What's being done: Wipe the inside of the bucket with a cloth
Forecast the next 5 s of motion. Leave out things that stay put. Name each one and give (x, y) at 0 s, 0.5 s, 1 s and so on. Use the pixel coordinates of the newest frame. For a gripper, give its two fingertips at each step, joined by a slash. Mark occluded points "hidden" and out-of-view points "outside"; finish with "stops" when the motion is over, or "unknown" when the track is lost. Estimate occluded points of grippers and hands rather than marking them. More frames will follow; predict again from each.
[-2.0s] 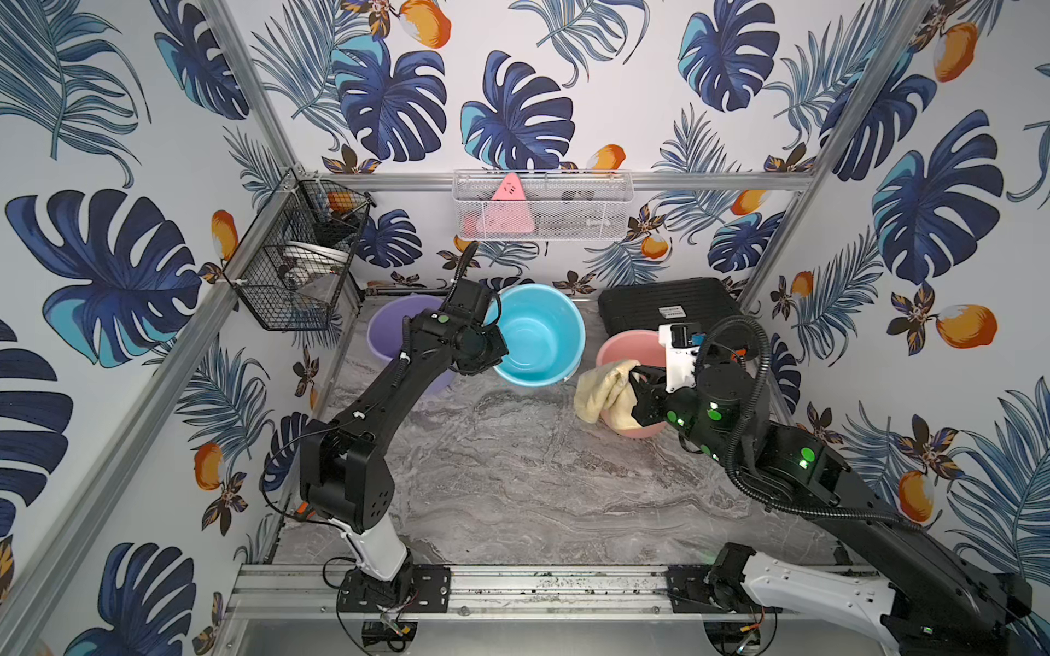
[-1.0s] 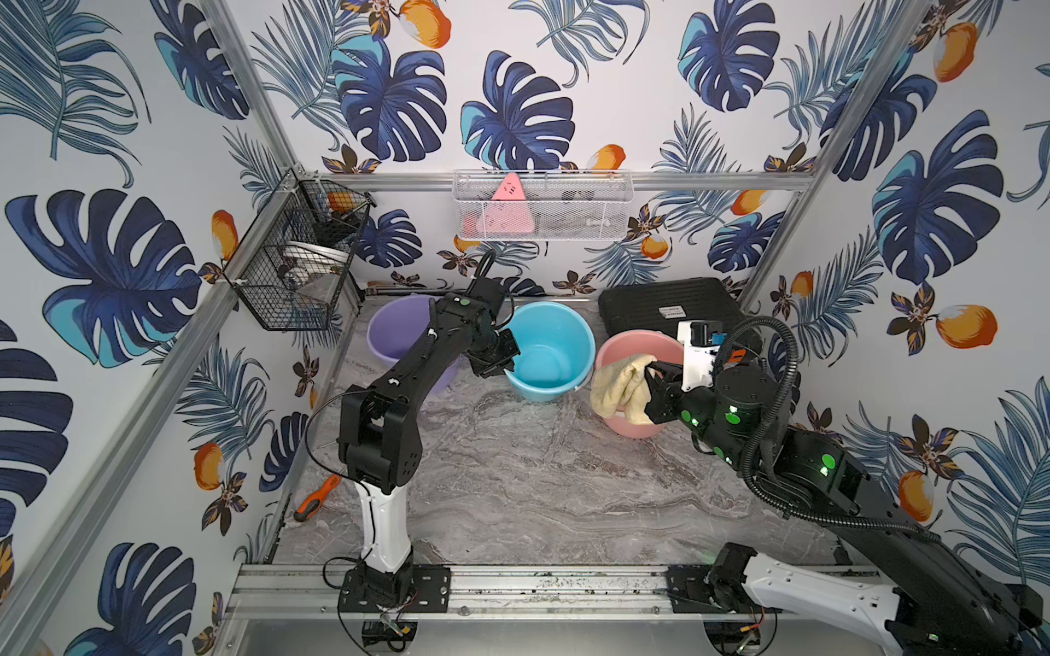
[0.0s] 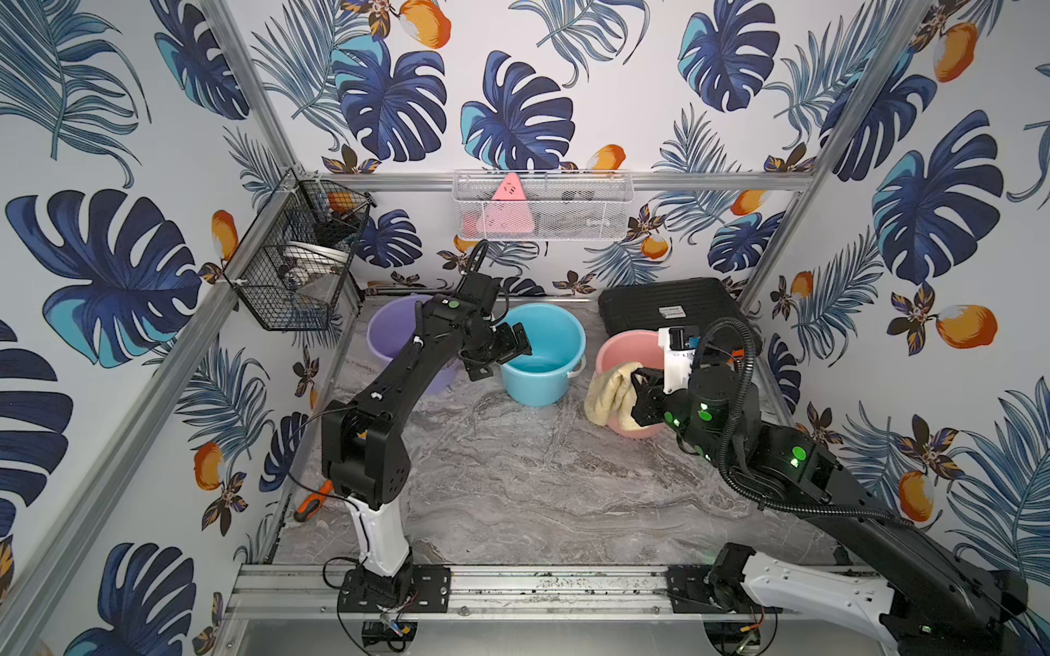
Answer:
purple bucket: (415, 343) (415, 343) (415, 343) (415, 343) (420, 343) (435, 344) (448, 349) (449, 366) (455, 381) stops
yellow cloth: (615, 395) (599, 396) (589, 401) (587, 403) (586, 406) (582, 406) (573, 395) (536, 372) (481, 378) (467, 405) (457, 406)
robot's left gripper: (493, 372)/(529, 352) (428, 359)/(461, 329) (389, 369)/(414, 334) (391, 375)/(412, 345) (399, 370)/(413, 354) (407, 364)/(407, 363) (414, 370)/(417, 367) (409, 387)/(412, 384) (418, 397)/(421, 395) stops
robot's right gripper: (629, 369)/(631, 369) (611, 367)/(612, 366) (601, 374)/(603, 374) (599, 375)/(601, 375) (596, 381)/(598, 381) (593, 383)/(595, 382) (583, 365)/(585, 365) (541, 338)/(543, 338) (472, 350)/(474, 349) (471, 386)/(472, 385) (468, 391)/(469, 389)

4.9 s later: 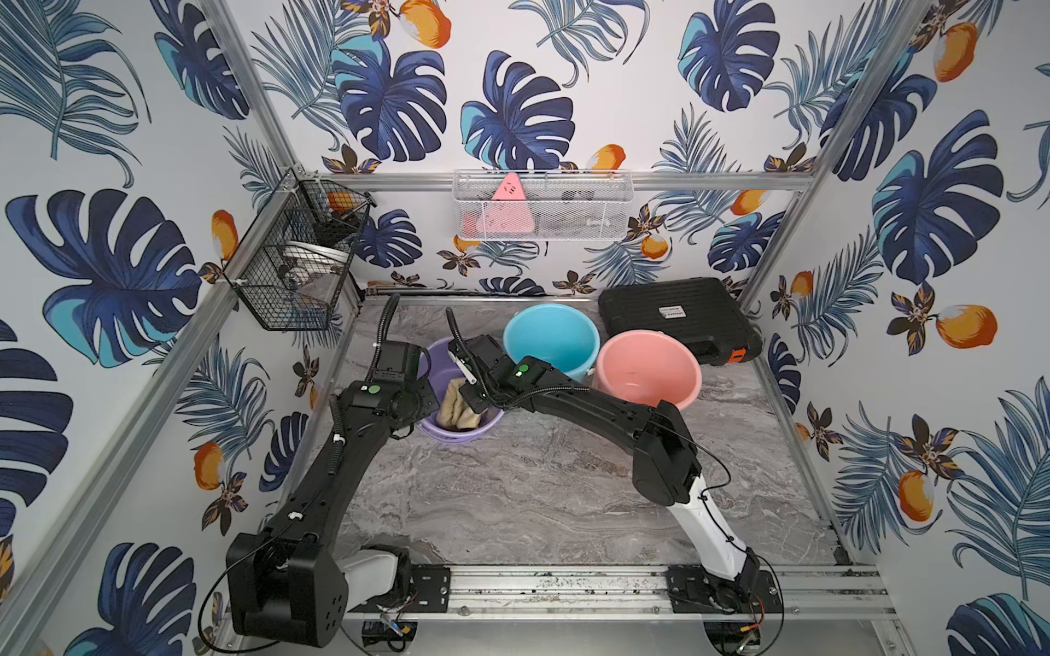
yellow cloth: (459, 407) (452, 404) (450, 405) (452, 409) (449, 418) (447, 422) (449, 411) (452, 402) (444, 406) (439, 415) (438, 416)
robot's left gripper: (420, 407)/(423, 405) (417, 400)/(421, 398) (429, 412)/(433, 411) (427, 415)/(431, 413) (426, 420)/(430, 418) (424, 430)/(427, 428) stops
robot's right gripper: (470, 390)/(471, 389) (468, 393)/(469, 391) (456, 404)/(457, 403) (474, 381)/(475, 380) (464, 397)/(465, 396) (438, 420)/(440, 419) (470, 383)/(472, 382) (471, 393)/(472, 392) (437, 420)/(438, 419) (463, 413)/(464, 412) (475, 393)/(476, 392)

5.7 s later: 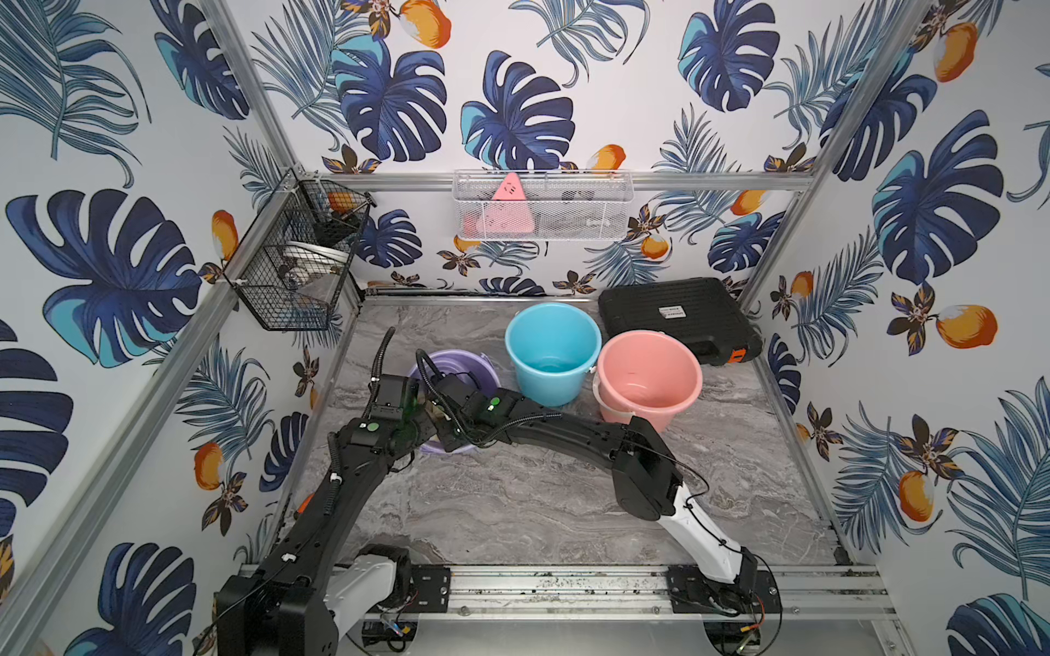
yellow cloth: (435, 417) (446, 418) (459, 405) (440, 426) (456, 425) (455, 422) (450, 448) (553, 458) (474, 410) (465, 420) (464, 425)
robot's left gripper: (415, 431)/(419, 429) (412, 431)/(416, 429) (416, 430)/(420, 428) (416, 432)/(419, 430) (417, 431)/(420, 429) (416, 428)/(419, 426) (419, 430)/(423, 428) (423, 414)/(426, 412) (428, 418)/(432, 416) (434, 428)/(438, 427) (437, 431)/(441, 430)
robot's right gripper: (446, 432)/(447, 431) (485, 399)/(487, 398) (479, 416)/(480, 415) (443, 447)/(445, 447) (481, 425)/(483, 424) (495, 407)/(496, 406) (474, 453)/(475, 452) (539, 444)/(541, 443) (483, 379)/(485, 378) (460, 395)/(461, 394) (446, 412)/(448, 412)

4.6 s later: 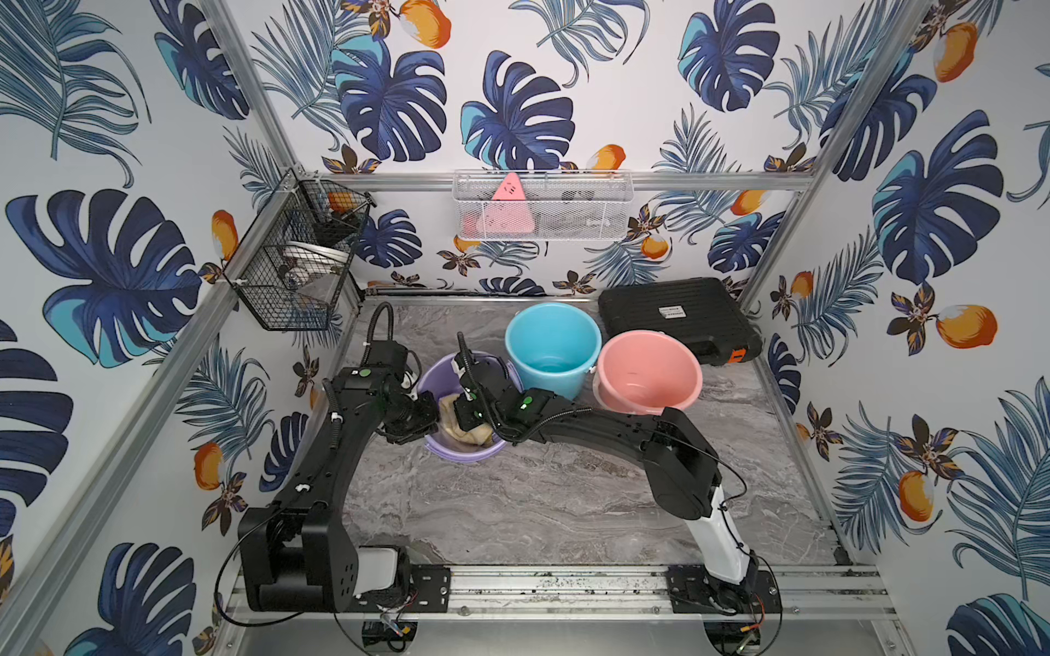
purple bucket: (468, 405) (471, 405) (469, 405) (472, 404) (471, 402) (471, 404) (473, 400) (472, 400) (464, 393) (456, 385) (449, 385)
yellow cloth: (463, 421) (464, 426) (457, 417) (465, 387) (448, 399) (455, 396) (464, 373) (459, 389) (447, 381) (453, 360) (455, 376)
robot's left gripper: (434, 430)/(438, 429) (437, 431)/(441, 429) (436, 432)/(440, 430) (438, 430)/(441, 429) (439, 429)/(442, 427) (437, 433)/(440, 431) (440, 421)/(443, 419) (439, 427)/(442, 425) (432, 427)/(435, 425) (419, 414)/(422, 412) (406, 409)/(410, 407)
robot's right gripper: (458, 401)/(460, 400) (442, 418)/(444, 417) (441, 403)/(442, 402) (466, 365)/(468, 365) (438, 383)/(440, 383) (432, 399)/(433, 398) (476, 346)/(479, 346) (434, 373)/(436, 373) (440, 364)/(442, 364) (466, 344)/(468, 343) (482, 359)/(484, 358)

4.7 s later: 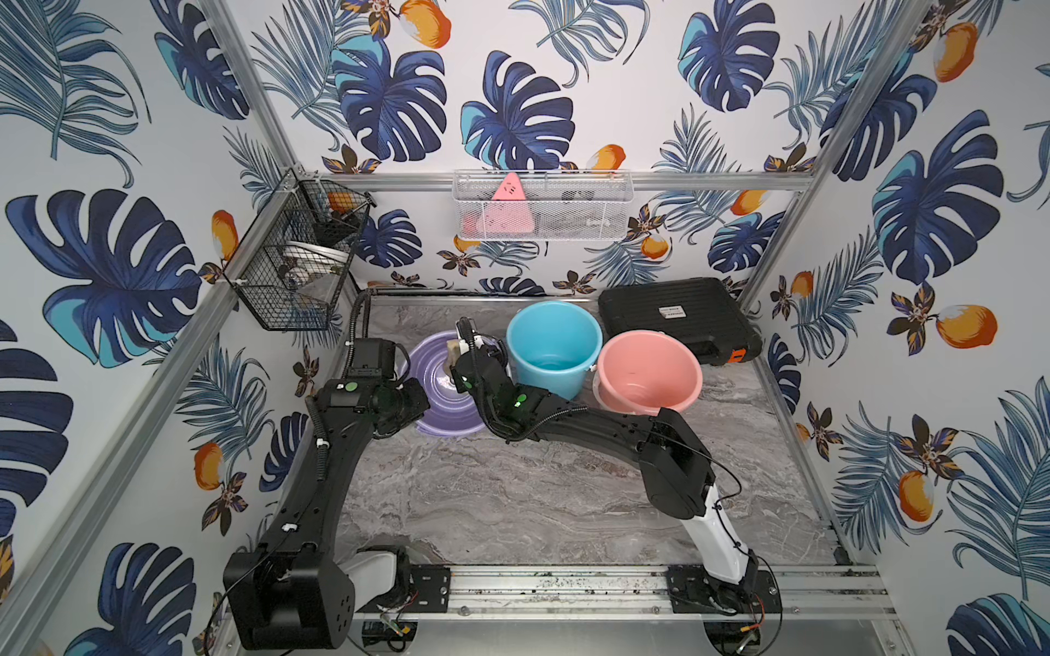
yellow cloth: (458, 359) (453, 387) (453, 408) (486, 422) (495, 426) (468, 417) (465, 417) (463, 417) (453, 406) (451, 413) (450, 397)
robot's left gripper: (416, 410)/(419, 408) (405, 412)/(408, 410) (402, 416)/(406, 414) (401, 406)/(405, 404) (414, 407)/(418, 405) (426, 417)/(429, 415) (432, 424)/(435, 422) (431, 420)/(434, 418) (429, 413)/(432, 411) (433, 424)/(437, 422) (438, 426)/(441, 425)
robot's right gripper: (469, 344)/(471, 343) (483, 369)/(485, 368) (481, 402)/(482, 402) (525, 429)/(527, 429) (489, 382)/(491, 381) (465, 378)/(467, 377) (474, 397)/(476, 396) (473, 391)/(475, 390) (466, 384)/(467, 383) (444, 417)/(445, 416) (465, 385)/(467, 384)

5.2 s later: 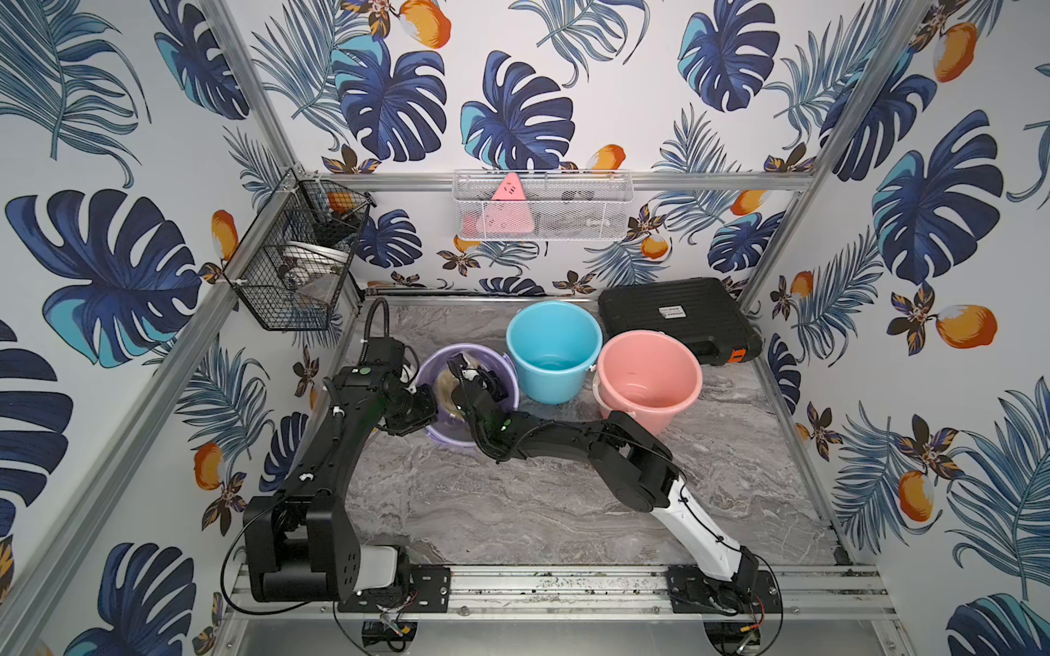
purple bucket: (466, 397) (464, 389) (471, 390) (473, 390) (470, 393) (456, 387) (445, 380) (443, 380) (443, 383) (446, 387) (445, 376)
yellow cloth: (450, 390) (464, 376) (454, 402) (455, 397) (449, 396) (441, 370) (443, 369) (439, 402) (437, 411) (454, 412) (490, 420)
robot's left gripper: (434, 421)/(437, 419) (434, 417)/(437, 415) (443, 424)/(445, 422) (448, 420)/(451, 418) (443, 424)/(446, 422) (422, 417)/(426, 415) (408, 412)/(411, 410) (407, 411)/(411, 409) (410, 416)/(414, 414) (409, 416)/(413, 414) (407, 403)/(411, 401)
robot's right gripper: (478, 370)/(480, 369) (473, 373)/(474, 373) (447, 394)/(448, 393) (456, 368)/(458, 367) (437, 384)/(438, 383) (462, 343)/(463, 342) (475, 358)/(476, 357) (455, 398)/(456, 396) (437, 425)/(439, 424) (473, 409)/(474, 408) (521, 406)/(522, 405)

